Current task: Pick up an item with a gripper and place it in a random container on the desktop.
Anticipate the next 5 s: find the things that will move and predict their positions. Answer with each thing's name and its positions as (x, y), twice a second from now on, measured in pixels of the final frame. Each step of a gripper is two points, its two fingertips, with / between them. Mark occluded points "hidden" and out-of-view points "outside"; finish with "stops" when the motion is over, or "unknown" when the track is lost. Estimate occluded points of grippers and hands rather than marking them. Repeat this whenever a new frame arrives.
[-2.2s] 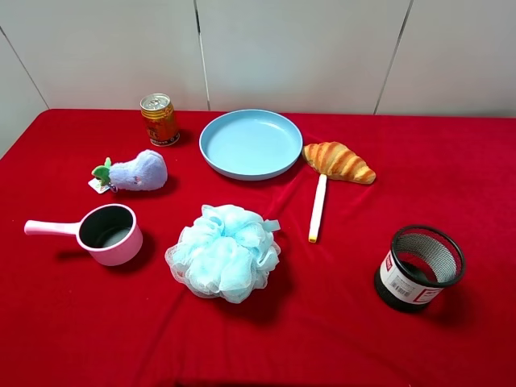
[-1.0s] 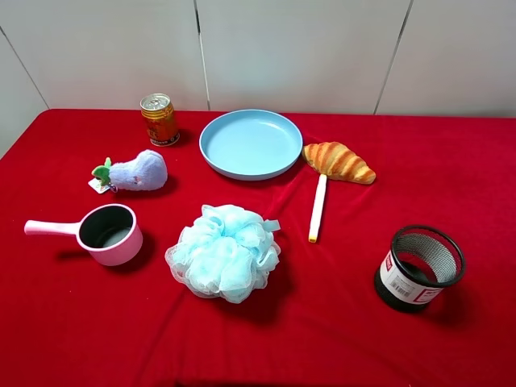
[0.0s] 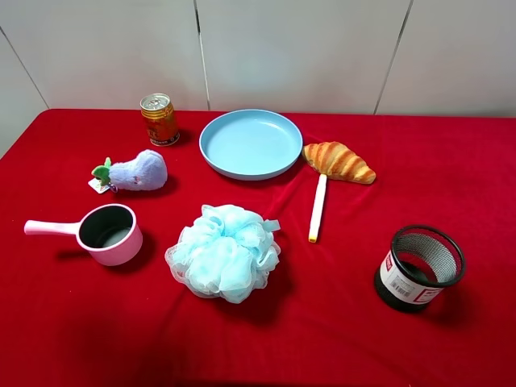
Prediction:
purple plush eggplant keychain: (132, 172) (132, 172) (132, 172) (132, 172) (132, 172) (132, 172) (132, 172) (133, 173) (133, 174) (133, 173) (128, 160)
black robot gripper: outside outside (44, 145)/(29, 115) (66, 154)/(53, 125) (102, 159)/(90, 131) (132, 174)/(122, 142) (146, 191)/(137, 157) (143, 191)/(137, 163) (141, 189)/(138, 168) (141, 188)/(137, 168) (136, 174)/(133, 154)

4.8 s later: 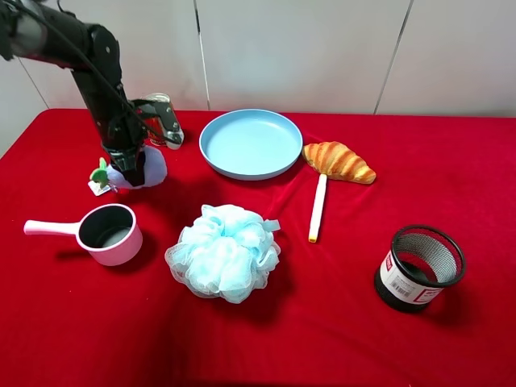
purple plush eggplant keychain: (131, 169) (124, 146) (138, 131) (175, 107) (210, 84) (240, 78) (256, 89) (256, 109) (254, 128) (255, 134) (254, 135)
black robot gripper: (139, 184)/(135, 164) (132, 160)/(128, 140) (147, 148)/(143, 128) (184, 123)/(177, 105) (220, 100)/(211, 84) (254, 92)/(243, 79) (271, 106)/(257, 92) (273, 124)/(259, 110) (271, 140)/(254, 125) (268, 145)/(240, 124) (268, 144)/(229, 117)

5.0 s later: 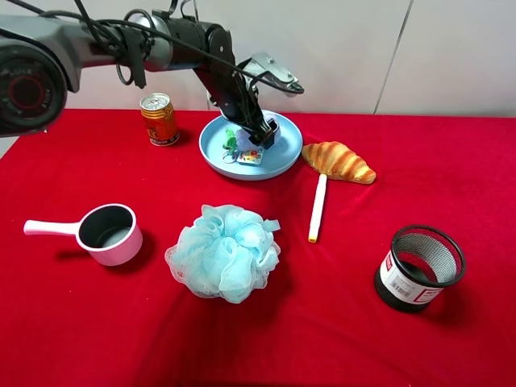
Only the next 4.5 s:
black robot gripper: (269, 146)/(230, 119) (259, 123)/(217, 94) (239, 100)/(192, 71) (153, 110)/(116, 86) (68, 121)/(40, 101) outside outside outside outside outside

